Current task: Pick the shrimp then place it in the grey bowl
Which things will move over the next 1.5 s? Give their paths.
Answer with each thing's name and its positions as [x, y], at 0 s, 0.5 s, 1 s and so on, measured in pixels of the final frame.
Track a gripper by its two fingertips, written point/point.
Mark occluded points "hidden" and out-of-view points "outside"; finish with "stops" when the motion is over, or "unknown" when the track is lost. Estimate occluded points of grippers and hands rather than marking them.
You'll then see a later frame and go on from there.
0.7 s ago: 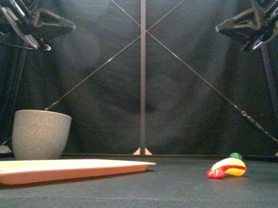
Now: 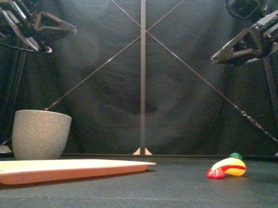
right gripper: [212, 59]/[213, 61] [215, 88]/[212, 86] [226, 122]/[216, 120] [238, 155]/[220, 155]

